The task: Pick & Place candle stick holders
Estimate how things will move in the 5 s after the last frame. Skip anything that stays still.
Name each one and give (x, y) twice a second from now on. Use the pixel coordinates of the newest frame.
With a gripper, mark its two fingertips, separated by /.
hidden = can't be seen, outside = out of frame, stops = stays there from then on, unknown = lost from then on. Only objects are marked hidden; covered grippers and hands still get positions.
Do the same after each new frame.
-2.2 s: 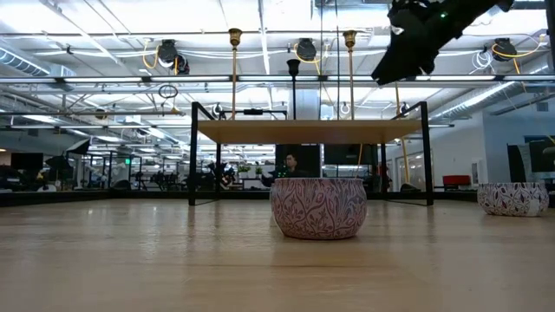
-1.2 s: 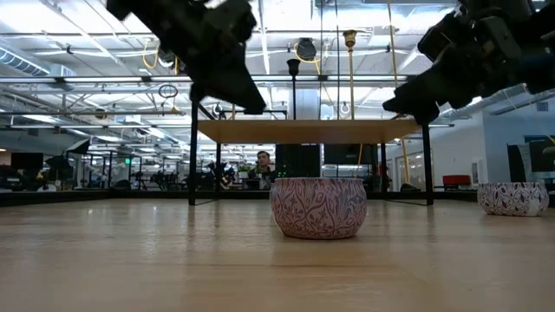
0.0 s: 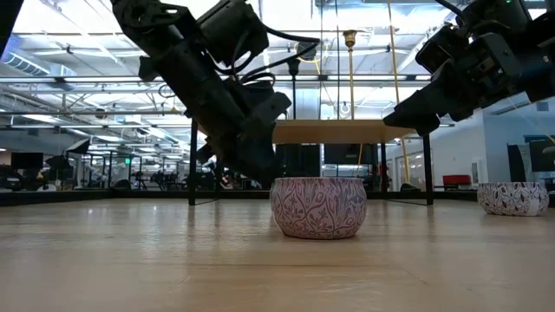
grey patterned candle holder: hidden (275, 191) (280, 159) (267, 74) (239, 79) (229, 100) (230, 104) (236, 111) stops
robot's left gripper: (271, 179)/(279, 177) (265, 186)/(265, 186) (270, 170)/(271, 169) (257, 67)/(257, 67) (228, 84)/(228, 84) (220, 98)/(220, 98) (221, 105)/(221, 105) (229, 110)/(230, 110) (228, 110)/(232, 110) (229, 98)/(237, 98) (228, 41)/(233, 35)
robot's right gripper: (388, 104)/(379, 115) (388, 104)/(379, 114) (388, 103)/(379, 114) (385, 98)/(377, 109) (385, 97)/(377, 108) (385, 98)/(377, 109) (385, 98)/(377, 109) (385, 98)/(377, 109) (385, 98)/(377, 109) (386, 98)/(377, 108) (386, 62)/(374, 76)

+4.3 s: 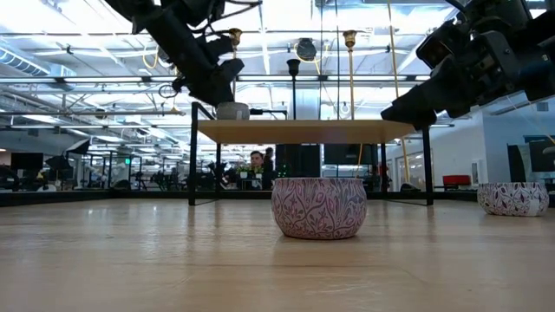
pink patterned candle holder: (318, 208) (318, 208) (318, 208) (319, 207) (319, 207) (325, 204) (348, 191) (324, 103) (294, 36) (296, 104) (300, 109)
robot's left gripper: (227, 107)/(234, 107) (232, 71)/(239, 68) (199, 12)/(200, 1) (167, 41)/(165, 33) (177, 45)/(174, 39) (177, 45)/(174, 39) (177, 45)/(174, 39) (177, 45)/(174, 39) (177, 44)/(175, 37) stops
robot's right gripper: (386, 98)/(377, 109) (387, 92)/(377, 102) (360, 53)/(348, 72) (320, 94)/(311, 113) (293, 149)/(288, 164) (319, 179)/(312, 189) (316, 190)/(315, 190) (301, 58)/(301, 58) (297, 26)/(297, 26) (299, 97)/(299, 97) (303, 105)/(305, 105)

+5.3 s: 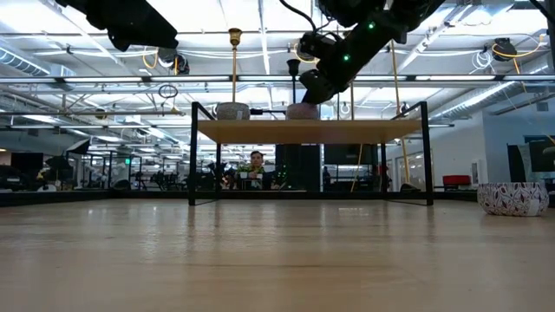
white patterned candle holder: (512, 199) (512, 199) (512, 199) (517, 199) (522, 199) (503, 181) (395, 105) (354, 70) (368, 107) (369, 111) (368, 114)
robot's left gripper: (178, 43)/(176, 35) (177, 42)/(174, 33) (174, 38)/(170, 28) (174, 38)/(170, 28) (174, 38)/(170, 29) (174, 38)/(170, 29) (174, 38)/(171, 29) (175, 37)/(171, 28) stops
robot's right gripper: (300, 103)/(305, 101) (319, 69)/(323, 68) (422, 103)/(418, 110) (491, 170)/(492, 167) (519, 187)/(519, 183) (498, 187)/(497, 187) (380, 97)/(380, 97) (354, 68)/(354, 68) (371, 112)/(371, 112) (365, 111)/(368, 110) (358, 90)/(363, 91)

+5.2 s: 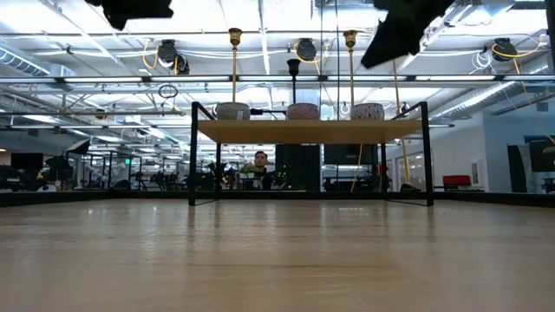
robot's left gripper: (174, 15)/(171, 4) outside (124, 10)/outside (141, 57)/(136, 52) (135, 54)/(131, 48) (135, 51)/(127, 44) (137, 64)/(130, 58) stops
robot's right gripper: (360, 62)/(364, 65) outside/(389, 2) (430, 23)/(425, 28) (441, 47)/(435, 52) (475, 30)/(466, 34) (470, 45)/(462, 49) (453, 61)/(446, 65) (443, 79)/(438, 82) stops

